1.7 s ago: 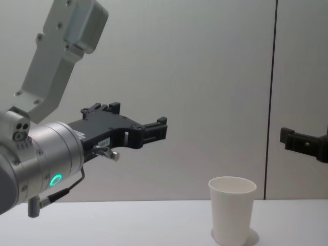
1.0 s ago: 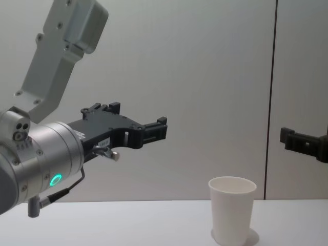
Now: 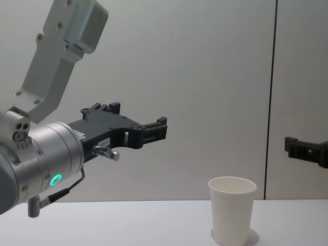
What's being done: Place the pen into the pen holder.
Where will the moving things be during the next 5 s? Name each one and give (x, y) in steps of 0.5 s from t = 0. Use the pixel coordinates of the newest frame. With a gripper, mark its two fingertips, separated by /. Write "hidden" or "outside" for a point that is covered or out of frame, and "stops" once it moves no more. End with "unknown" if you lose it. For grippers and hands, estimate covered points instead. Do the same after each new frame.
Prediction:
right gripper: (289, 145)/(327, 140) (296, 159)/(327, 156) (303, 174)/(327, 171) (317, 198)/(327, 195) outside outside (327, 227)/(327, 223) (327, 235)/(327, 231) (327, 240)/(327, 236) (326, 244)/(327, 240) outside

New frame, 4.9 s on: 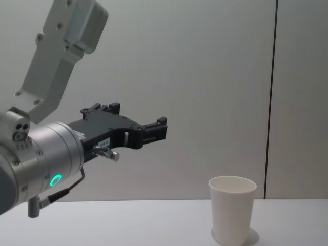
black marker with red ends: hidden hidden hidden hidden hidden (309, 162) (283, 138) (260, 128) (246, 129) (237, 134) (233, 141)
right gripper: outside outside outside outside outside (292, 134)/(298, 132) (269, 110)/(277, 108) (249, 101)/(257, 99) (235, 102)/(244, 100) (227, 106)/(236, 104) (223, 113)/(232, 111)

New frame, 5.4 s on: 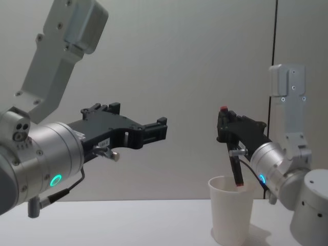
black marker with red ends: (232, 147) (227, 184) (228, 198) stops
right gripper: (221, 118)/(230, 116) (215, 124)/(235, 121) (211, 127)/(243, 122) (214, 126)/(253, 122) (231, 125)/(269, 122) (255, 130)/(293, 127) (280, 134)/(318, 131) (303, 147)/(327, 145) (315, 159)/(327, 156) outside outside

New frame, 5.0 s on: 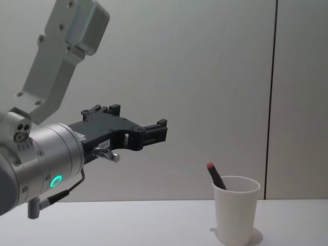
left gripper: (116, 110)/(163, 128) (111, 116)/(158, 134) (94, 140)/(143, 154) (85, 170)/(135, 182) (86, 196)/(136, 208) (88, 217)/(137, 227) (91, 231)/(138, 236) (93, 245)/(139, 245) (92, 245)/(138, 245) (93, 245)/(137, 245) (97, 245)/(130, 245)

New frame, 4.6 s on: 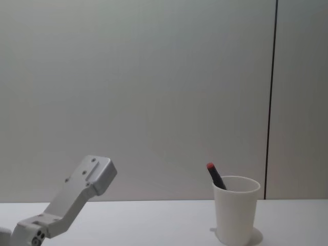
black and silver click pen: hidden hidden hidden hidden hidden (120, 197) (131, 170) (160, 130) (195, 109) (221, 118) (247, 127)
left gripper: (94, 245)/(137, 245) (98, 245)/(128, 245) (102, 245)/(119, 245) (105, 243)/(112, 243) (106, 228)/(113, 230) (107, 213)/(115, 216) (117, 180)/(125, 184) (142, 141)/(151, 145) (175, 123)/(184, 128) (200, 131)/(209, 136) (224, 138)/(234, 144)

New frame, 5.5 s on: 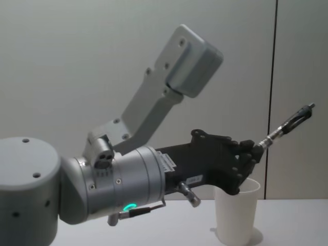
black and silver click pen: (273, 137) (289, 143) (299, 145) (303, 147) stops
left gripper: (249, 146)/(259, 153) (266, 150)/(277, 157) (277, 151)/(288, 159) (280, 152)/(291, 159) stops

